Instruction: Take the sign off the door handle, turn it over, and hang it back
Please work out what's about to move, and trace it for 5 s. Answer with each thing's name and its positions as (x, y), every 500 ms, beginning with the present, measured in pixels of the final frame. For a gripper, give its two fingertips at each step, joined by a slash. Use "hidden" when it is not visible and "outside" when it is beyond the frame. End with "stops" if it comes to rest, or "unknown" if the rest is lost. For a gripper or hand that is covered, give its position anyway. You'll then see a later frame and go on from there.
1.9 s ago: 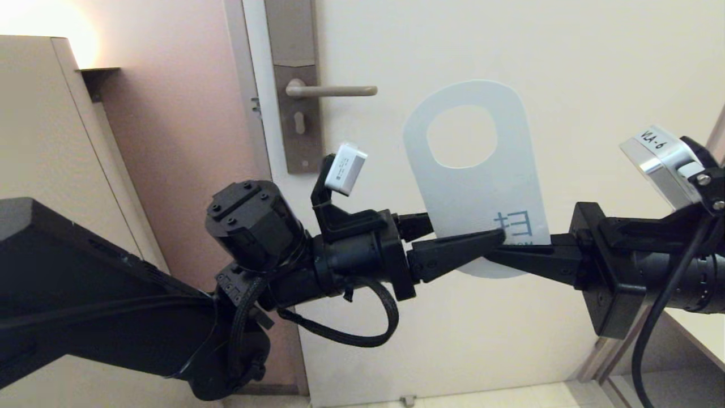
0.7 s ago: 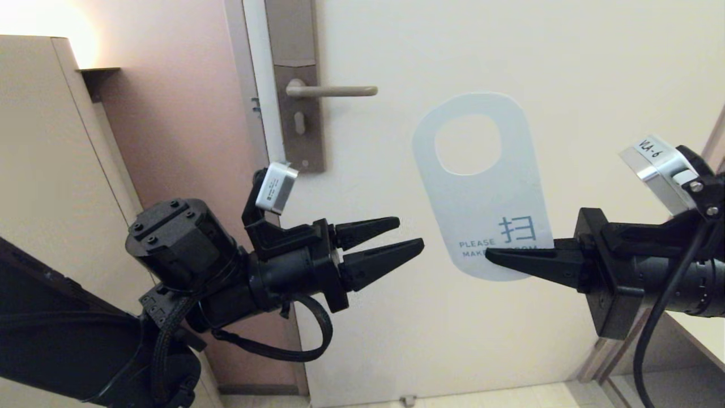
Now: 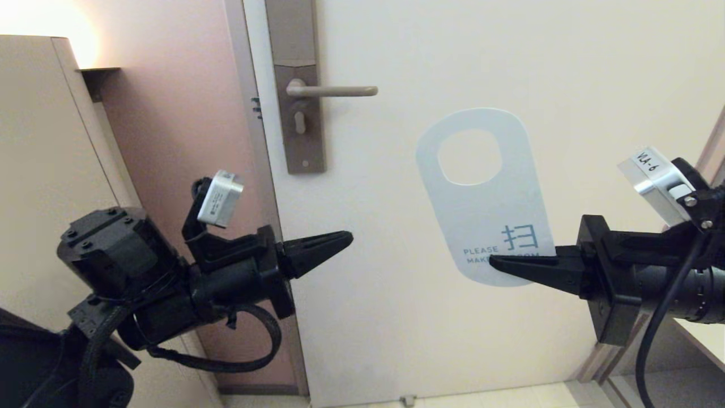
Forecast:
blue and white door hanger sign: (486, 197) (502, 192) (514, 188) (519, 185) (521, 184) (523, 183) (527, 169) (522, 153) (511, 150) (503, 153) (500, 155)
robot's left gripper: (349, 241)/(349, 242) (274, 269)/(275, 270) (188, 317)/(189, 318) (115, 370)/(117, 370) outside outside outside outside outside outside outside
robot's right gripper: (491, 255)/(492, 254) (506, 244)/(506, 242) (517, 236)/(517, 235) (521, 232)/(522, 231) (523, 231)/(524, 230) (523, 230)/(524, 229) (529, 223)/(530, 222) (521, 196)/(521, 195) (508, 199)/(509, 198) (500, 201)/(501, 200) (499, 202)/(499, 201)

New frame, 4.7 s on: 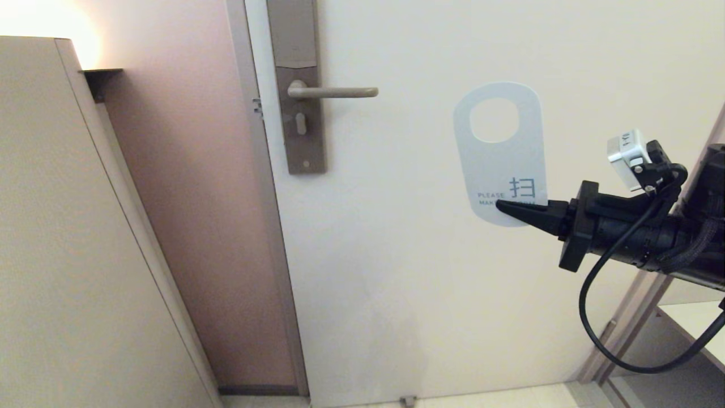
blue and white door hanger sign: (501, 154) (499, 155) (498, 156) (497, 156) (493, 155) (491, 150) (488, 139) (478, 131) (464, 124) (456, 117) (439, 108)
robot's right gripper: (499, 201)/(500, 200) (498, 201)/(499, 200) (498, 202)/(499, 201) (496, 204)/(497, 203) (492, 201)/(493, 200) (490, 197)/(490, 196) (486, 187)/(487, 186) (476, 169)/(477, 169) (464, 161)/(465, 160) (457, 156)/(458, 156) (439, 144)/(441, 144)

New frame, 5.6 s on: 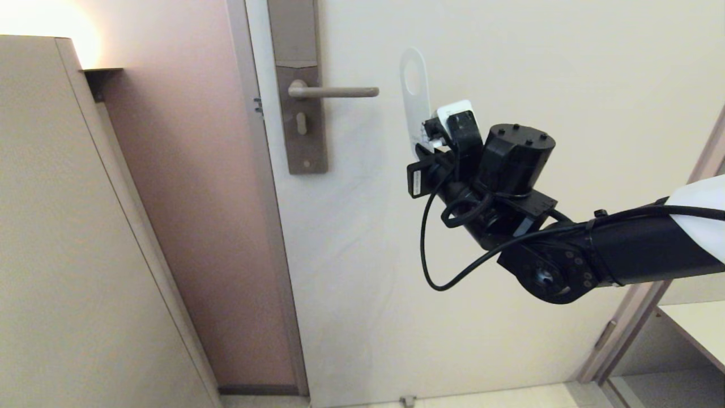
blue and white door hanger sign: (419, 107) (405, 109) (393, 114) (380, 121) (368, 124) (357, 124) (348, 122) (346, 126) (336, 122) (329, 128) (325, 131)
robot's right gripper: (419, 143)/(421, 143) (409, 144)/(410, 144) (398, 147)/(400, 147) (386, 152)/(387, 152) (375, 153)/(377, 152) (365, 160)/(366, 159) (355, 153)/(357, 153) (356, 160)/(357, 160) (347, 158)/(349, 158) (333, 168)/(334, 167) (324, 176)/(336, 174)

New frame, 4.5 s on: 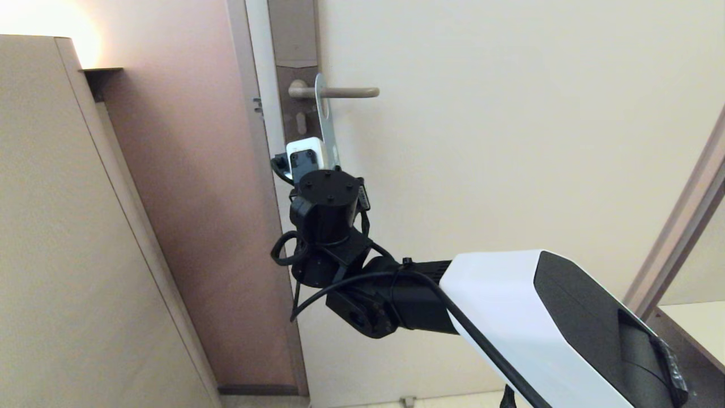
robot's right gripper: (333, 168)/(334, 168) (323, 176)/(337, 174) (310, 181)/(350, 173) (307, 169)/(359, 160) (307, 149)/(370, 140) (306, 139)/(373, 130) (355, 137)/(356, 136) (355, 149)/(357, 149) (338, 155)/(340, 155) (346, 145)/(348, 144) (321, 133)/(322, 133)

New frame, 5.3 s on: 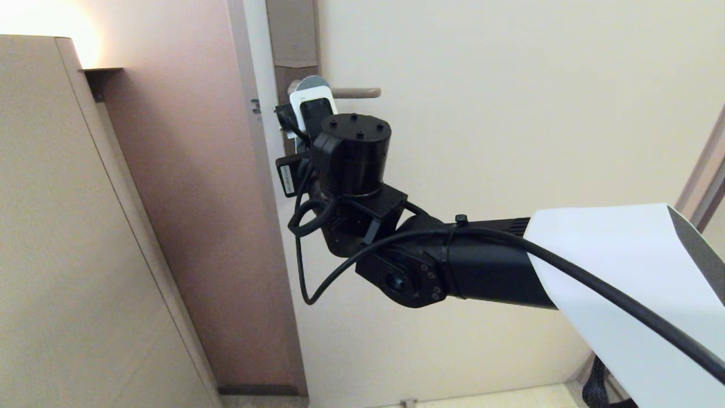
blue and white door hanger sign: (315, 131) (310, 131) (303, 131) (300, 131) (299, 131) (299, 131) (298, 131) (298, 131) (298, 131) (304, 128) (305, 126)
robot's right gripper: (309, 136)/(310, 135) (306, 141)/(308, 141) (313, 142)/(315, 142) (308, 126)/(309, 125) (286, 127)/(287, 126) (280, 141)/(282, 140) (302, 139)/(303, 138) (305, 131)/(306, 131) (282, 127)/(283, 127) (283, 146)/(284, 146) (302, 147)/(303, 146)

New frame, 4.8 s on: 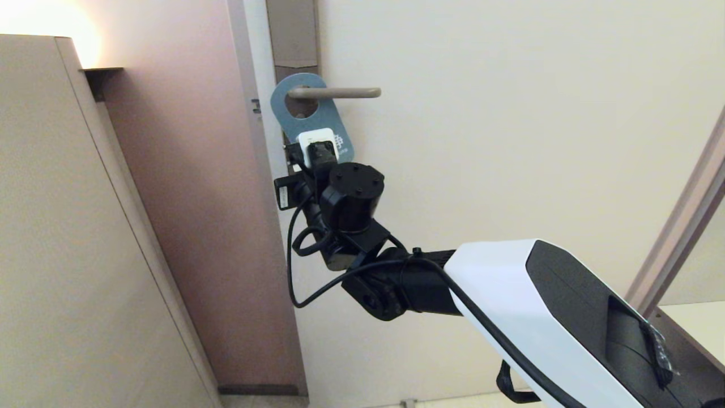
blue and white door hanger sign: (313, 124) (292, 129) stops
robot's right gripper: (296, 149)/(298, 149) (303, 145)/(304, 145) (302, 141)/(303, 141) (313, 153)/(314, 152) (382, 162)/(384, 162) (476, 170)/(478, 170) (553, 200)/(555, 200) (630, 257)/(632, 257) (723, 254)/(724, 254) outside outside

